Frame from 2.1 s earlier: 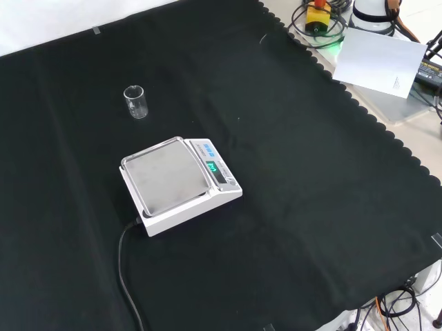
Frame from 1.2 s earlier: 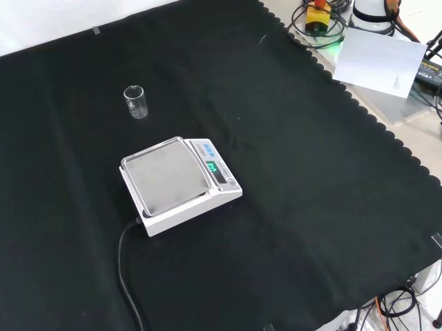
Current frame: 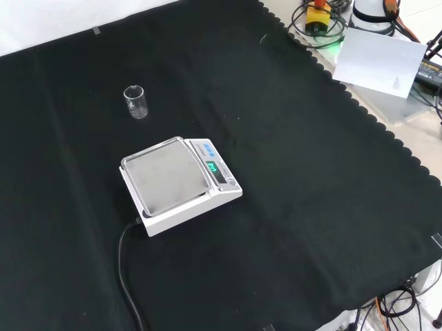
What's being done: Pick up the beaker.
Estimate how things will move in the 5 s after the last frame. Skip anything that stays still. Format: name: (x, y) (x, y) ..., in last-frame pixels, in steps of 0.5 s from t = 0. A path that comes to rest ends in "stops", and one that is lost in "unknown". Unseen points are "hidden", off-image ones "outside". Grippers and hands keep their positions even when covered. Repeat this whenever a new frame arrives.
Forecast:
robot's hand: outside outside (175, 12) (160, 29) (140, 49) (113, 73) (89, 81) (89, 76) (141, 91) (154, 92) (136, 80)

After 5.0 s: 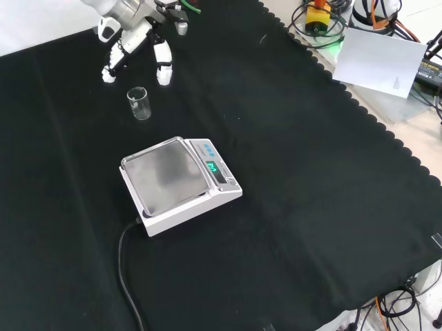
clear glass beaker: (139, 103) (139, 103) (139, 103) (139, 103) (151, 99) (151, 84) (140, 62) (134, 61) stops
robot's hand: (136, 80) (135, 84) (130, 96) (128, 106) (153, 101) (155, 85) (143, 62) (137, 62) stops

